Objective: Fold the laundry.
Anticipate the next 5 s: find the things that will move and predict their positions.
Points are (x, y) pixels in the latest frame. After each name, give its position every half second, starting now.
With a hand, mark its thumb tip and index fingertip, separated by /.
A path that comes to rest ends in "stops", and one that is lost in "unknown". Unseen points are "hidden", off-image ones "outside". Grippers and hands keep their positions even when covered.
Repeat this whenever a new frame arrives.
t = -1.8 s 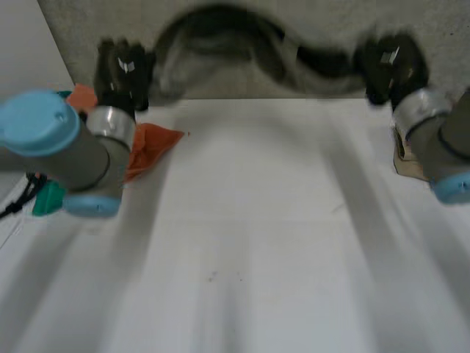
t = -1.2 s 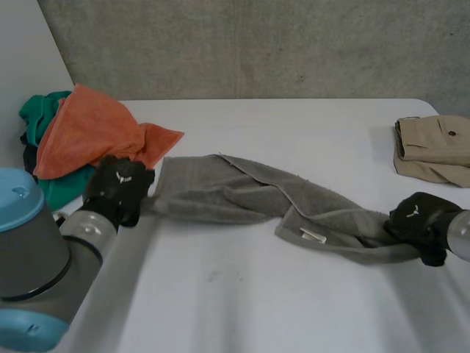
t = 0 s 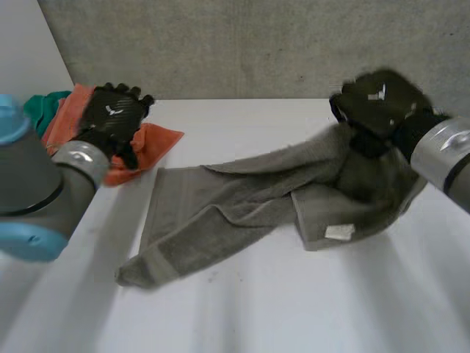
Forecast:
gray towel: (283, 200) (301, 191) (305, 173) (275, 217) (253, 55) (245, 134) (245, 165) (247, 165) (248, 165) (268, 229) (283, 211)
left robot hand: (134, 166)/(152, 99) (195, 198)/(220, 143) (236, 215)/(264, 184) (176, 151)/(180, 140) outside (143, 196)/(152, 175) (140, 198)/(149, 172) (136, 198)/(143, 175) (133, 198)/(136, 185) (114, 281)/(121, 265) (154, 184)/(159, 173)
right robot hand: (354, 145)/(338, 120) (366, 79)/(355, 45) (371, 39)/(375, 0) (388, 143)/(379, 121) outside (358, 205)/(349, 184) (365, 203)/(358, 183) (374, 203)/(369, 182) (383, 203)/(377, 182) (448, 274)/(424, 252) (413, 188)/(397, 165)

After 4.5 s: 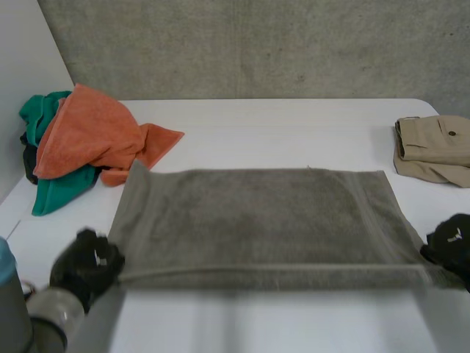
gray towel: (268, 229) (283, 211) (264, 207) (264, 207) (293, 211) (321, 215) (331, 215) (336, 215) (341, 215) (342, 215) (337, 216)
left robot hand: (114, 281)/(121, 265) (154, 184)/(159, 173) (162, 160)/(172, 135) (153, 190)/(162, 155) (149, 191)/(159, 152) (145, 192)/(157, 150) (134, 194)/(147, 144) (122, 195)/(135, 137) (110, 197)/(123, 130) (117, 204)/(131, 138) (119, 205)/(133, 138)
right robot hand: (448, 274)/(424, 252) (413, 188)/(397, 165) (404, 178)/(386, 121) (404, 235)/(391, 206) (434, 227)/(420, 202) (464, 219)/(449, 198) (468, 210)/(455, 182) (465, 202)/(455, 163) (462, 193)/(455, 144) outside outside

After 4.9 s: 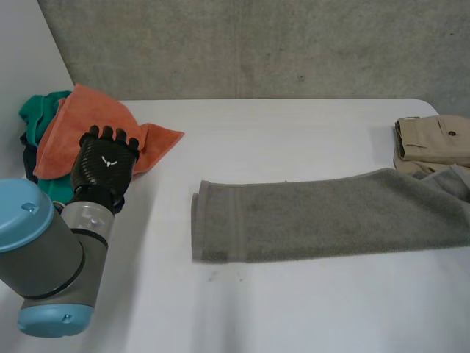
gray towel: (342, 215) (316, 217) (275, 220) (258, 221) (253, 222) (243, 225) (233, 228) (227, 231) (227, 227) (248, 200) (318, 126)
left robot hand: (120, 206)/(135, 140) (111, 202)/(126, 130) (109, 186)/(124, 111) (167, 208)/(182, 146) (204, 226)/(218, 170) (201, 225)/(214, 160) (199, 224)/(209, 151) (203, 205)/(227, 131) (208, 186)/(245, 112) (207, 187)/(244, 113) (202, 181)/(238, 104)
right robot hand: outside (400, 173)/(380, 140) (281, 214)/(243, 166) (296, 247)/(265, 192) (321, 252)/(300, 195) (293, 244)/(272, 183) (266, 236)/(244, 172) (257, 258)/(230, 192) (256, 273)/(225, 209) (267, 226)/(246, 179) (328, 137)/(318, 105)

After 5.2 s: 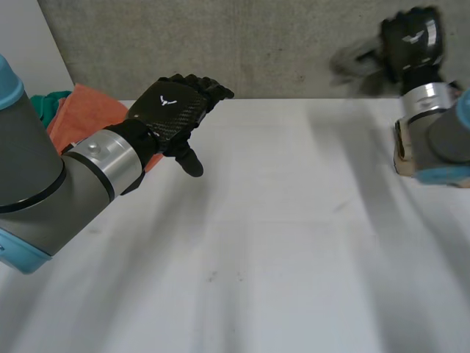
gray towel: (375, 68) (439, 131) (443, 135) stops
orange towel: (100, 137) (100, 137) (100, 137) (100, 137) (100, 137) (127, 141) (213, 158) (246, 188) (246, 187) (244, 181) (272, 142)
left robot hand: (198, 174)/(233, 95) (207, 179)/(245, 96) (211, 176)/(250, 89) (175, 120)/(193, 24) (83, 150)/(99, 101) (130, 144)/(140, 121) (235, 138)/(251, 104) (193, 168)/(215, 110) (166, 171)/(188, 128) (157, 168)/(180, 122) (184, 187)/(208, 135)
right robot hand: (382, 77)/(378, 48) (463, 162)/(451, 126) outside outside (337, 251)/(303, 190) (344, 245)/(313, 184) (360, 230)/(338, 167) (351, 222)/(325, 163) (295, 184)/(254, 146) (291, 133)/(266, 109) (355, 39)/(337, 20)

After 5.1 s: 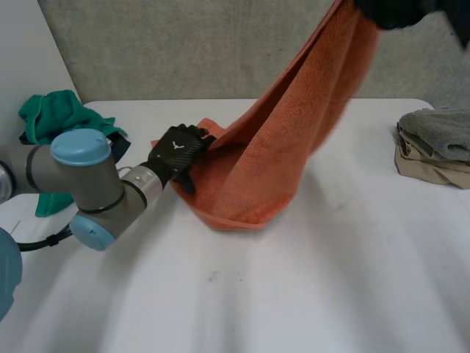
orange towel: (279, 132) (342, 176) (330, 166) (319, 158) (300, 195) (278, 141) (251, 116) (246, 174) (245, 182) stops
left robot hand: (192, 192)/(215, 138) (193, 168)/(201, 147) (196, 157)/(200, 140) (203, 158)/(206, 144) (135, 127)/(143, 107) (139, 101)/(148, 79) (125, 136)/(136, 105) (131, 223)/(144, 174) (115, 245)/(118, 202) (118, 243)/(123, 204) (124, 247)/(130, 214)
right robot hand: (371, 18)/(354, 0) outside outside outside (409, 96)/(402, 73) (392, 82)/(383, 57) (389, 124)/(380, 99) (402, 215)/(393, 199) stops

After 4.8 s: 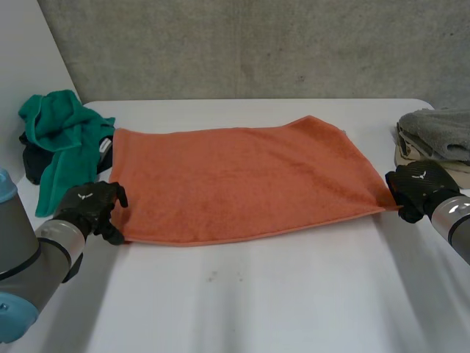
orange towel: (245, 183) (247, 182) (258, 197) (264, 215) (254, 201) (250, 196) stops
left robot hand: (120, 242)/(126, 205) (112, 238)/(119, 211) (101, 220)/(110, 200) (126, 206)/(136, 185) (147, 170)/(157, 149) (133, 164)/(146, 133) (104, 187)/(124, 137) (89, 160)/(96, 113) (122, 188)/(138, 129) (153, 207)/(175, 142) (155, 204)/(177, 136)
right robot hand: (402, 215)/(394, 199) (408, 221)/(397, 201) (426, 235)/(403, 208) (424, 222)/(398, 192) (392, 176)/(374, 141) (385, 191)/(366, 131) (378, 236)/(352, 178) (381, 238)/(355, 180) (393, 231)/(374, 189) (400, 228)/(387, 202) (406, 239)/(386, 201)

